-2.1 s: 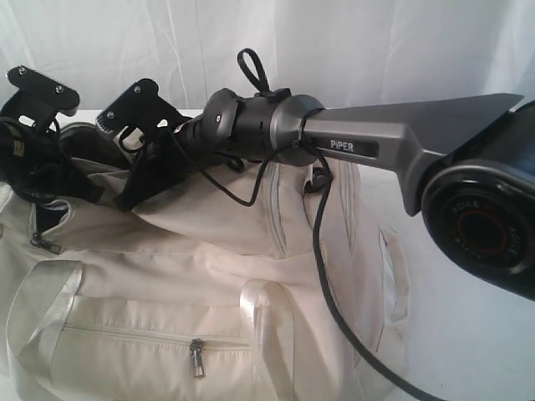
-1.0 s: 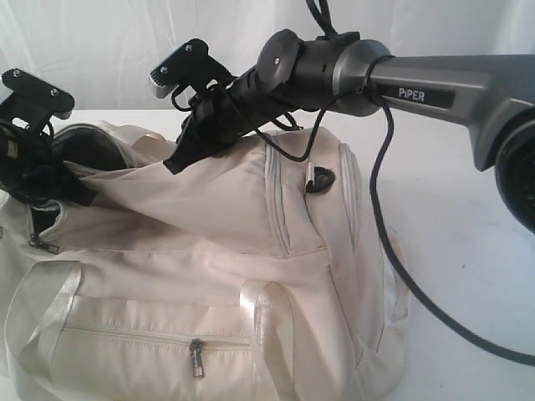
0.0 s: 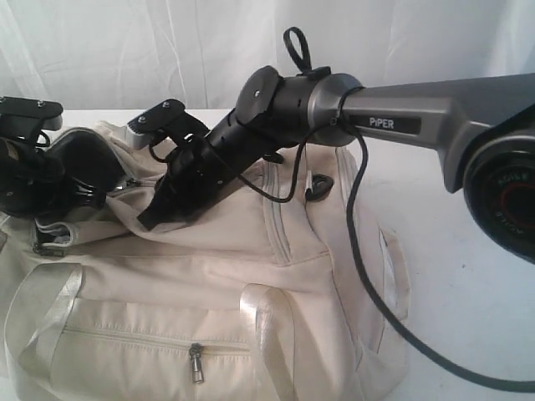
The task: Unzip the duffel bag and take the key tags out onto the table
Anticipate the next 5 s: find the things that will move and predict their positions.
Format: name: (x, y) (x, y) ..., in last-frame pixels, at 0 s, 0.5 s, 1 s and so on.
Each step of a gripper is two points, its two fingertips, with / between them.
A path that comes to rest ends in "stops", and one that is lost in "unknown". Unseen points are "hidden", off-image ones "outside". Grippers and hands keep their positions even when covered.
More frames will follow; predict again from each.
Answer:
robot's left gripper: (66, 209)/(72, 209) (68, 215)/(74, 216) (67, 221)/(72, 221) (67, 224)/(72, 225) (66, 225)/(72, 226) (67, 226)/(72, 226) (67, 226)/(72, 226) (67, 226)/(73, 226) stops
robot's right gripper: (152, 215)/(156, 213) (127, 169)/(148, 149) (121, 181)/(141, 156) (124, 196)/(137, 176) (125, 202)/(137, 183) (123, 196)/(131, 181) (128, 203)/(134, 192) (131, 209)/(135, 202) (143, 183)/(147, 177) (156, 177)/(160, 170) (185, 164)/(189, 158)

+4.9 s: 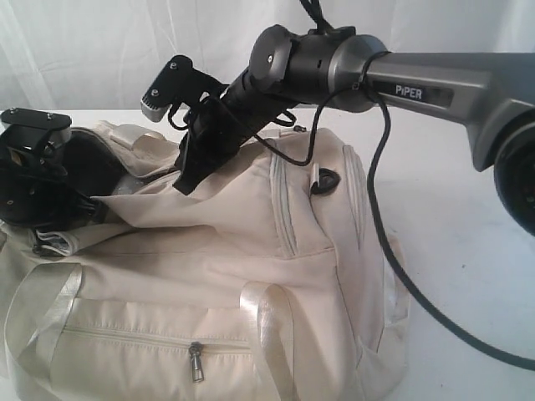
beige duffel bag: (201, 269) (201, 267) (201, 264) (201, 261) (202, 256) stops
robot's left gripper: (69, 224)/(74, 224) (71, 218)/(77, 218) (72, 214)/(78, 214) (82, 201)/(87, 201) (71, 129)/(77, 130) (133, 48)/(182, 82) (236, 47)/(269, 77) (229, 57)/(263, 78) (251, 59)/(284, 81) (275, 75)/(300, 97) (282, 95)/(287, 100)
robot's right gripper: (181, 167)/(185, 161) (214, 139)/(218, 133) (259, 117)/(264, 111) (293, 103)/(298, 98) (311, 100)/(317, 95) (309, 90)/(315, 86) (305, 91)/(311, 87) stops

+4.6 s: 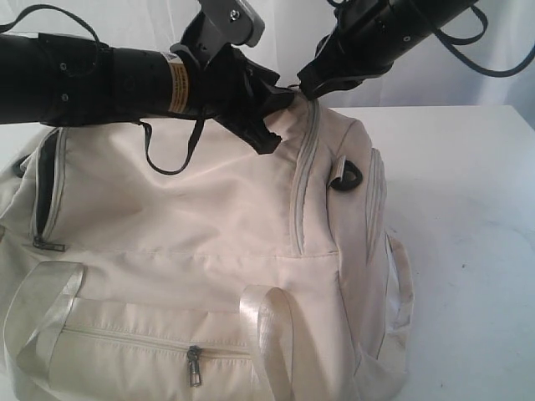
robot's left gripper: (277, 82)/(297, 101) (281, 95)/(286, 100) (280, 89)/(286, 93) (278, 86)/(284, 90) (260, 82)/(266, 86) (264, 74)/(270, 78) (250, 66)/(256, 70) (250, 50)/(257, 54) (306, 59)/(313, 61) (323, 171)/(327, 173) (311, 229)/(323, 236)
robot's right gripper: (304, 91)/(310, 87) (304, 91)/(310, 87) (311, 86)/(318, 83) (315, 103)/(322, 101) (283, 178)/(290, 177) (287, 224)/(296, 221) (279, 302)/(316, 287) (285, 204)/(326, 185) (300, 63)/(343, 36) outside (294, 104)/(330, 78)

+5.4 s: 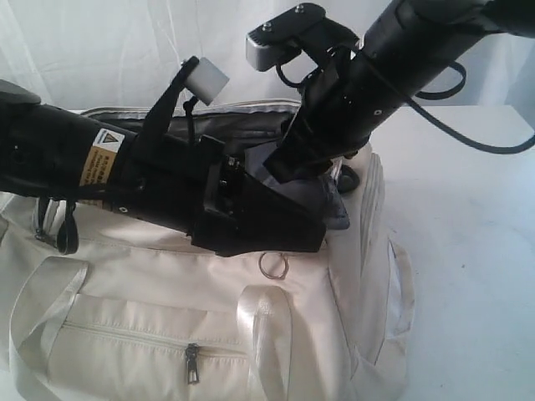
ring of colorful key tags: hidden hidden (206, 216) (206, 216) (203, 217) (192, 222) (182, 227) (177, 228) (172, 226) (163, 221) (148, 203)
robot's left gripper: (308, 228)/(329, 239) (248, 134)/(266, 140) (79, 5)/(104, 0) outside outside outside outside stops
robot's right gripper: (272, 176)/(296, 156) (289, 238)/(306, 218) (268, 291)/(284, 270) (225, 174)/(249, 161) (222, 168)/(234, 162) (147, 244)/(153, 238) (38, 356)/(44, 345) (78, 215)/(114, 174) (132, 255)/(162, 220) (150, 234)/(155, 228) (141, 169)/(143, 167)

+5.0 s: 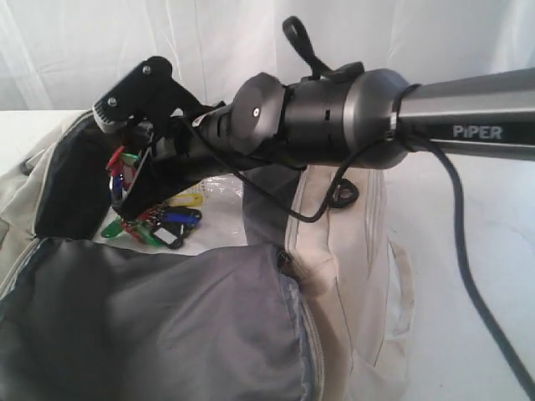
ring of colorful key tags: (148, 203) (128, 140) (180, 104) (336, 71) (402, 129) (467, 242) (452, 247) (443, 253) (448, 278) (451, 282) (451, 282)
robot's right gripper: (141, 169)/(143, 167) (126, 90)/(127, 88) (199, 44)/(200, 42) outside (497, 61)/(499, 59) (530, 168)/(532, 166) (514, 190)/(516, 188) (484, 213)/(486, 212) (496, 241)/(498, 239) (488, 239)/(490, 237) (488, 249)/outside

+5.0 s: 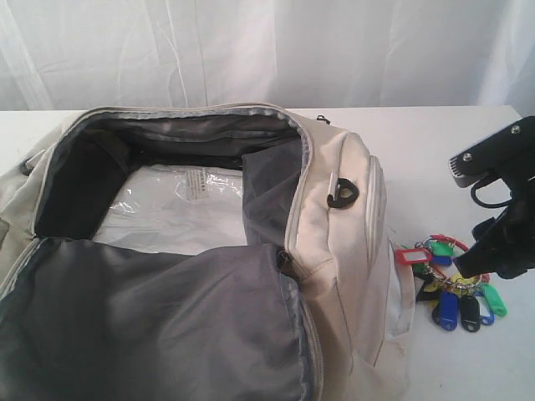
robot's right gripper: (488, 249)/outside (498, 204)/outside outside outside outside stops

